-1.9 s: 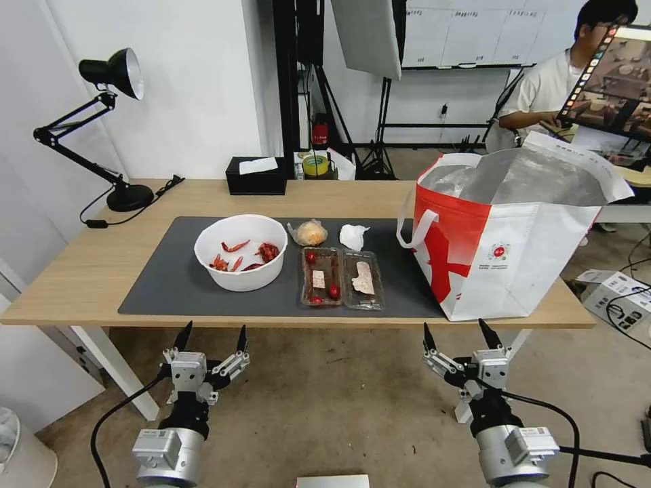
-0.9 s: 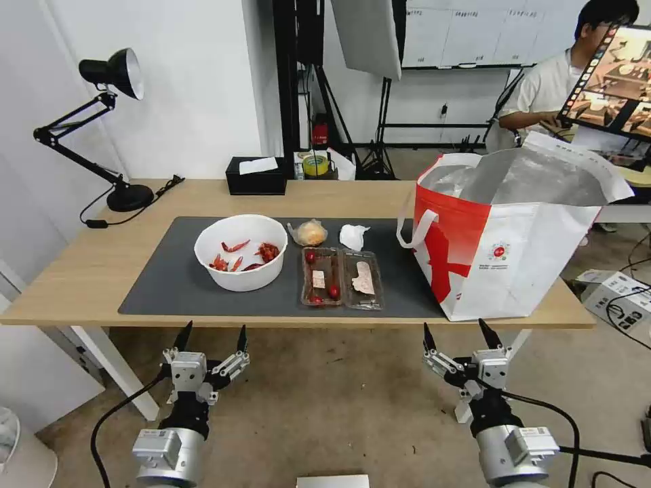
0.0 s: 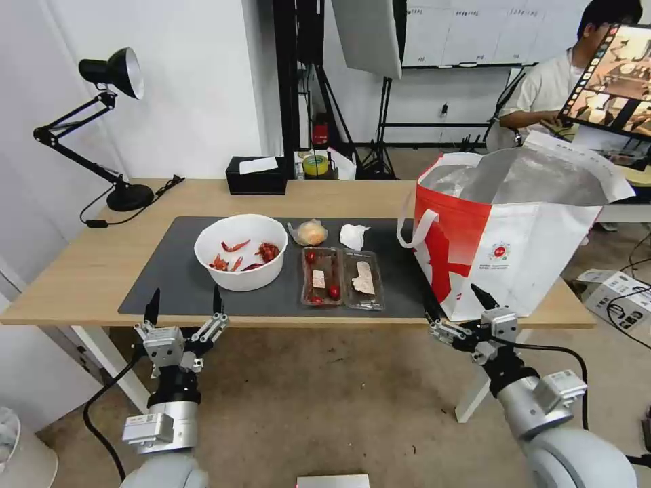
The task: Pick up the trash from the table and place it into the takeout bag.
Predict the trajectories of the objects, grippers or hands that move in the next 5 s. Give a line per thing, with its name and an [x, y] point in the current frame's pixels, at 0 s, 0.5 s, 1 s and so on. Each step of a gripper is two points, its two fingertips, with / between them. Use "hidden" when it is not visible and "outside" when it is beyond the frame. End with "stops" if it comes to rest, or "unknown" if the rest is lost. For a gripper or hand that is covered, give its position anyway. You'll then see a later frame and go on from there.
robot's left gripper: [157, 293]/[217, 287] [166, 301]/[225, 295] [172, 306]/[230, 302] [182, 306]/[238, 306] [179, 313]/[234, 313] [175, 316]/[230, 317] [175, 316]/[230, 316] [173, 317]/[228, 317] stops
robot's right gripper: [474, 288]/[424, 299] [469, 295]/[421, 304] [458, 297]/[413, 301] [420, 295]/[401, 271] [369, 315]/[364, 280] [362, 315]/[359, 280] [359, 313]/[357, 277] [354, 314]/[352, 278] [354, 312]/[353, 277] [360, 309]/[355, 274] [365, 293]/[361, 258]

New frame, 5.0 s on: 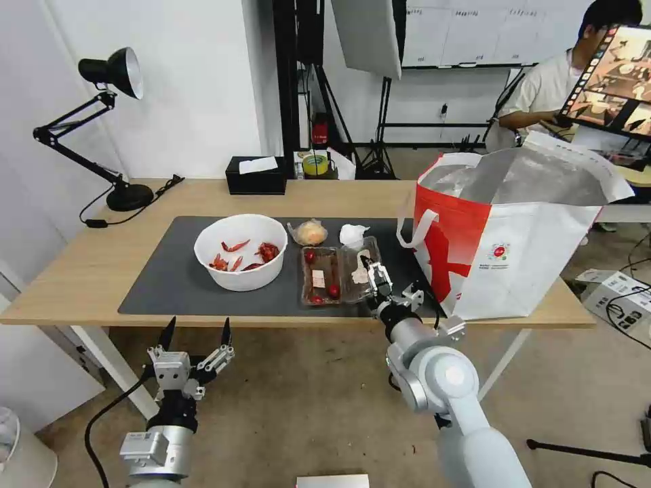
clear plastic clamshell food container: [341, 273] [323, 268] [320, 272] stops
robot's left gripper: [173, 321]/[229, 320] [169, 321]/[226, 321] [168, 321]/[225, 320] [163, 319]/[222, 318] [157, 317]/[217, 317] [159, 317]/[219, 317] [169, 320]/[226, 319] [183, 318]/[236, 318] [216, 314]/[257, 308] [255, 306]/[281, 292] [261, 297]/[284, 281]
robot's right gripper: [365, 293]/[361, 258] [342, 279]/[333, 244] [322, 297]/[305, 265] [343, 256]/[321, 232] [326, 218]/[306, 226] [320, 235]/[319, 235] [324, 249]/[323, 249] [324, 246]/[324, 246] [321, 243]/[320, 243] [315, 243]/[315, 243] [312, 246]/[312, 246]

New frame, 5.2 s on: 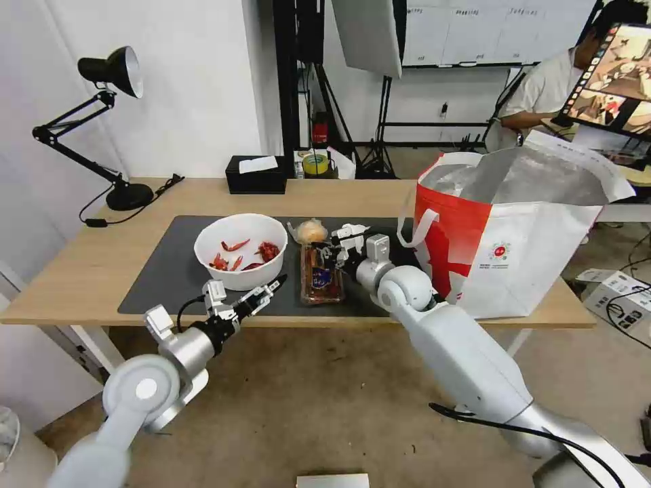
robot's left gripper: [265, 290]/[288, 274] [282, 288]/[305, 273] [290, 288]/[315, 272] [293, 288]/[318, 273] [294, 288]/[320, 274] [297, 286]/[324, 272] [301, 287]/[326, 275] [312, 282]/[324, 276] [317, 283]/[317, 283] [314, 280]/[314, 280] [312, 277]/[312, 277]
robot's right gripper: [315, 244]/[314, 244] [321, 241]/[321, 241] [324, 245]/[324, 245] [322, 248]/[322, 248] [320, 249]/[320, 249] [320, 251]/[320, 251] [322, 251]/[321, 251] [322, 250]/[322, 250] [321, 251]/[321, 251] [328, 235]/[327, 235] [374, 257]/[358, 264]

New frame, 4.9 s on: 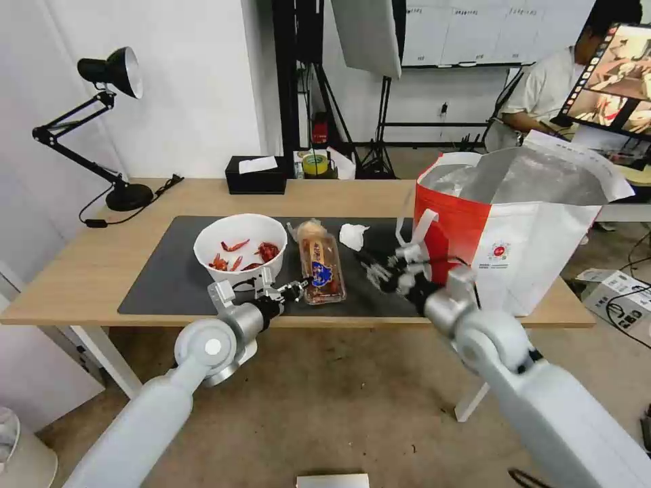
clear plastic clamshell food container: [321, 268] [321, 250] [319, 205] [359, 142] [454, 99] [486, 116] [494, 131] [501, 143] hidden hidden hidden
robot's left gripper: [312, 279]/[313, 279] [312, 260]/[312, 260] [311, 212]/[311, 212] [352, 150]/[352, 150] [448, 114]/[448, 114] [468, 129]/[469, 129] [478, 145]/[479, 145] [478, 163]/[478, 163] [475, 159]/[497, 166] [439, 137]/[488, 152] [368, 154]/[413, 169]
robot's right gripper: [367, 250]/[355, 255] [402, 274]/[367, 286] [408, 293]/[368, 305] [403, 302]/[363, 314] [397, 303]/[357, 315] [434, 306]/[386, 318] [461, 316]/[410, 323] [458, 317]/[408, 324] [452, 317]/[403, 324] [453, 314]/[404, 322] [455, 312]/[404, 320]

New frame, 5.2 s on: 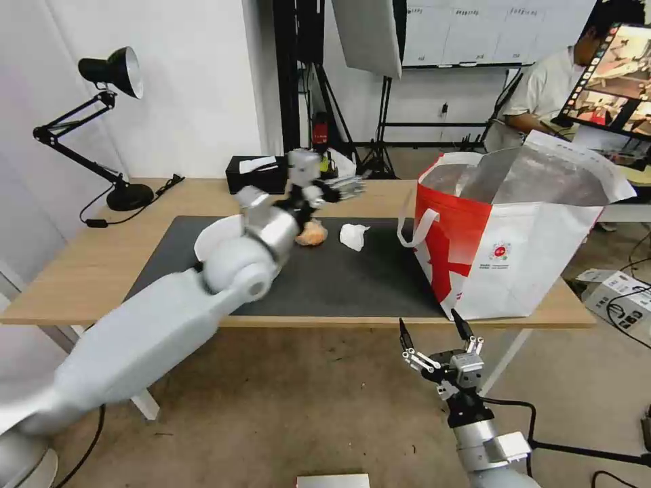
robot's left gripper: [327, 145]/[372, 160] [248, 189]/[295, 204] [195, 242]/[246, 252] [171, 300]/[223, 310] [172, 312]/[223, 323] [171, 325]/[222, 334] [174, 321]/[223, 330] [173, 318]/[223, 327] [181, 310]/[230, 321] [174, 313]/[225, 323] [175, 315]/[225, 325]
robot's right gripper: [452, 313]/[401, 322] [442, 315]/[392, 325] [437, 317]/[387, 328] [442, 318]/[392, 327] [452, 320]/[401, 327] [456, 323]/[404, 330] [453, 324]/[402, 331] [450, 324]/[399, 331] [413, 279]/[368, 293] [378, 257]/[337, 272] [379, 243]/[339, 252]

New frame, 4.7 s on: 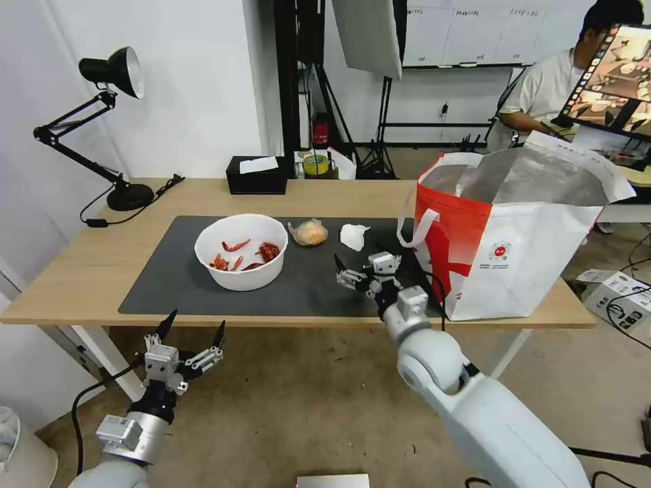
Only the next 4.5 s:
robot's right gripper: [376, 251]/[335, 264] [383, 239]/[344, 245] [385, 227]/[346, 229] [376, 224]/[338, 226] [376, 230]/[339, 233] [374, 231]/[338, 233] [379, 234]/[344, 237] [377, 235]/[343, 238] [373, 235]/[338, 238] [369, 236]/[342, 239]

